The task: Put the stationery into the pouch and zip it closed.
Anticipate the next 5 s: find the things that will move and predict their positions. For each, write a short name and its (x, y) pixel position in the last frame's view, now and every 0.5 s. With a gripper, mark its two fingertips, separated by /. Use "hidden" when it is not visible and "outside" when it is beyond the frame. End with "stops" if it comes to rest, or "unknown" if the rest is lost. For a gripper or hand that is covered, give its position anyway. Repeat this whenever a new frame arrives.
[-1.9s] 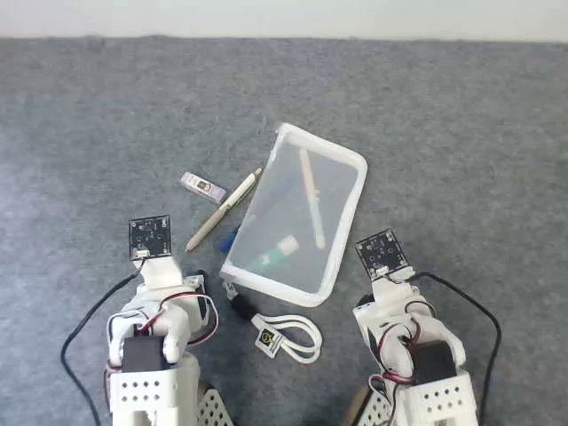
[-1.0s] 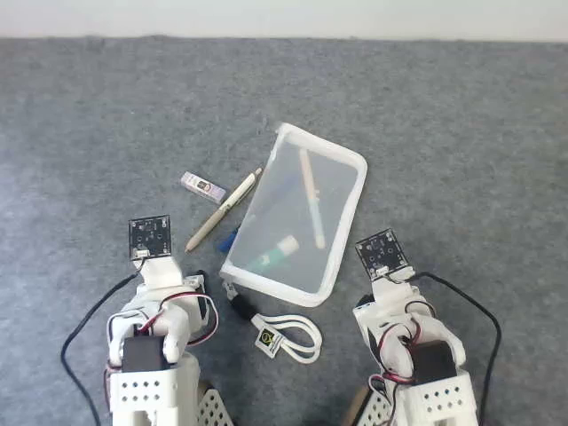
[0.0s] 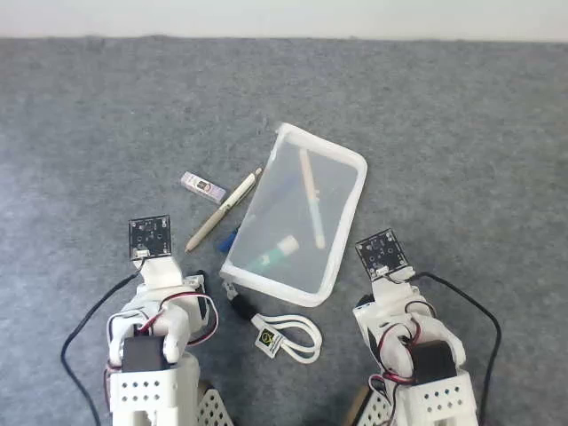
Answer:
left gripper: (189, 273)/(200, 271) (193, 273)/(205, 271) (191, 261)/(209, 258) (165, 249)/(179, 247) (151, 250)/(158, 248) (143, 252)/(150, 250) (108, 254)/(115, 251) (106, 253)/(114, 250) stops
right gripper: (366, 296)/(374, 293) (366, 296)/(374, 293) (366, 296)/(374, 293) (366, 284)/(374, 281) (369, 253)/(377, 250) (350, 237)/(359, 234) (286, 256)/(304, 246) (234, 303)/(255, 279) (241, 316)/(260, 290) (241, 313)/(257, 293) (244, 304)/(251, 296)

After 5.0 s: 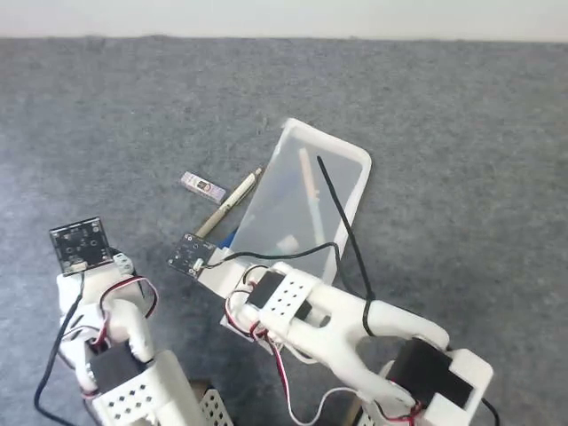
translucent white zipper pouch: (298, 209) (303, 205) (308, 196) (314, 191) (318, 188) (319, 186) (319, 185) (318, 185) (310, 186) (292, 187) (274, 182)
left gripper: (104, 250)/(111, 248) (104, 250)/(111, 248) (106, 250)/(114, 248) (140, 241)/(165, 239) (165, 231)/(204, 232) (185, 220)/(235, 227) (201, 213)/(256, 223) (211, 212)/(262, 223) (216, 212)/(254, 222) (215, 214)/(226, 219) (203, 213)/(209, 216)
right gripper: (244, 304)/(251, 296) (261, 291)/(268, 283) (275, 275)/(282, 268) (279, 265)/(287, 258) (282, 259)/(290, 252) (284, 254)/(292, 249) (284, 253)/(292, 248) (282, 256)/(290, 250) (281, 257)/(289, 250) (281, 255)/(289, 249) (297, 242)/(305, 236)

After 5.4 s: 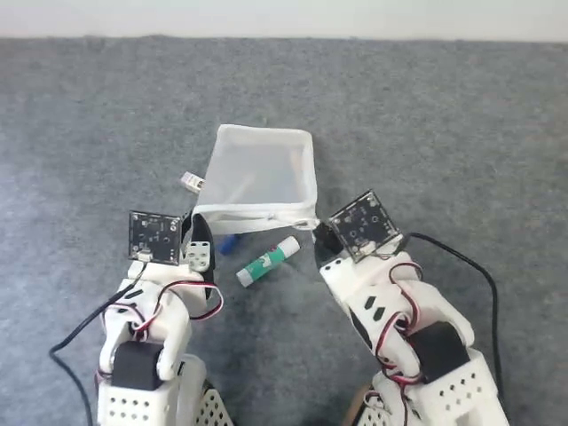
translucent white zipper pouch: (259, 178) (258, 178) (265, 185) (265, 197) (270, 204) (251, 202) (220, 183) (201, 171) (187, 167) (173, 163) (165, 168)
left gripper: (192, 211)/(198, 213) (188, 209)/(199, 213) (186, 211)/(220, 217) (197, 211)/(211, 216) (203, 212)/(209, 217) (188, 206)/(194, 210) (155, 193)/(163, 196) (135, 181)/(145, 183) (127, 170)/(136, 170) (119, 160)/(127, 156) (110, 174)/(118, 171)
right gripper: (313, 229)/(321, 223) (318, 227)/(326, 221) (312, 236)/(321, 229) (305, 251)/(315, 245) (305, 257)/(331, 231) (326, 232)/(361, 205) (340, 214)/(376, 194) (339, 214)/(375, 195) (338, 214)/(374, 195) (337, 215)/(373, 195) (324, 216)/(356, 197)

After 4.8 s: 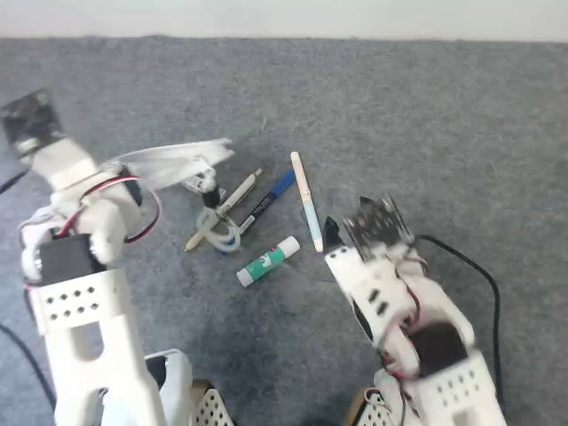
translucent white zipper pouch: (169, 166) (160, 171) (159, 170) (159, 171) (160, 173) (160, 173) (160, 173) (160, 173) (165, 174) (173, 175) (181, 176)
pastel peach and blue pen: (307, 201) (307, 201) (307, 201) (307, 201) (307, 201) (308, 202) (309, 205) (314, 220) (320, 228) (324, 227) (328, 226)
left gripper: (115, 170)/(122, 166) (104, 181)/(112, 178) (103, 181)/(111, 178) (104, 182)/(112, 179) (105, 184)/(113, 180) (105, 184)/(113, 180) (105, 184)/(113, 180) (105, 184)/(113, 180) (109, 183)/(117, 179) (117, 182)/(125, 178) (124, 181)/(133, 177)
right gripper: (328, 217)/(361, 197) (317, 215)/(349, 198) (301, 199)/(333, 184) (291, 188)/(321, 173) (288, 187)/(317, 174) (288, 183)/(312, 172) (289, 180)/(304, 174) (296, 193)/(305, 189) (301, 201)/(311, 197) (305, 199)/(315, 195) (309, 197)/(319, 193)

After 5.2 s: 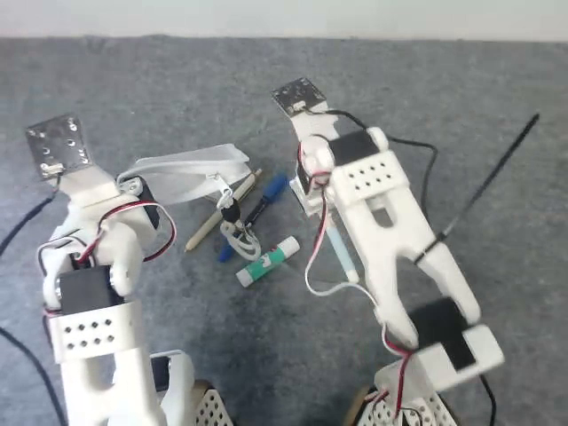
translucent white zipper pouch: (185, 177) (192, 167) (188, 151) (190, 131) (196, 123) (200, 130) stops
pastel peach and blue pen: (329, 225) (329, 227) (324, 229) (325, 229) (327, 227) (328, 211) (327, 208) (300, 209) (283, 175) (271, 150) (279, 154)
left gripper: (127, 180)/(136, 177) (128, 167)/(138, 164) (126, 143)/(136, 140) (127, 116)/(137, 113) (132, 99)/(142, 96) (138, 99)/(147, 97) stops
right gripper: (311, 196)/(320, 192) (311, 197)/(320, 193) (306, 200)/(316, 196) (308, 199)/(318, 195) (311, 198)/(320, 193) (312, 180)/(323, 176) (317, 175)/(328, 171) (286, 178)/(297, 173) (268, 145)/(283, 140) (257, 121)/(273, 114) (266, 126)/(284, 120)

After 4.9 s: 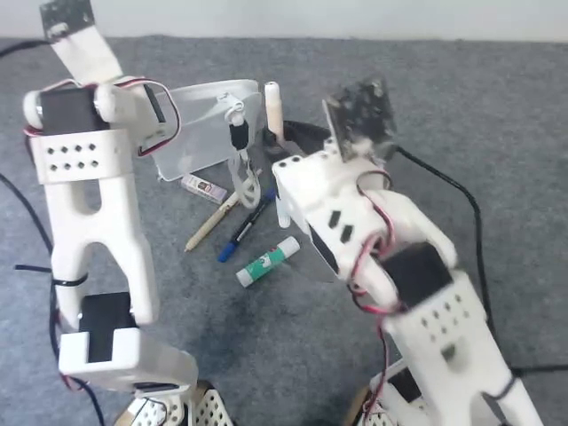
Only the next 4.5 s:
pastel peach and blue pen: (278, 156) (282, 146) (270, 112) (256, 83) (237, 69) (216, 74) (212, 83) (213, 106) (212, 122) (210, 133)
right gripper: (265, 128)/(282, 122) (270, 121)/(290, 114) (261, 82)/(284, 77) (249, 49)/(274, 45) (231, 38)/(255, 33) (205, 43)/(228, 37) (203, 49)/(225, 44) (204, 78)/(223, 71) (209, 103)/(231, 90) (217, 127)/(245, 102)

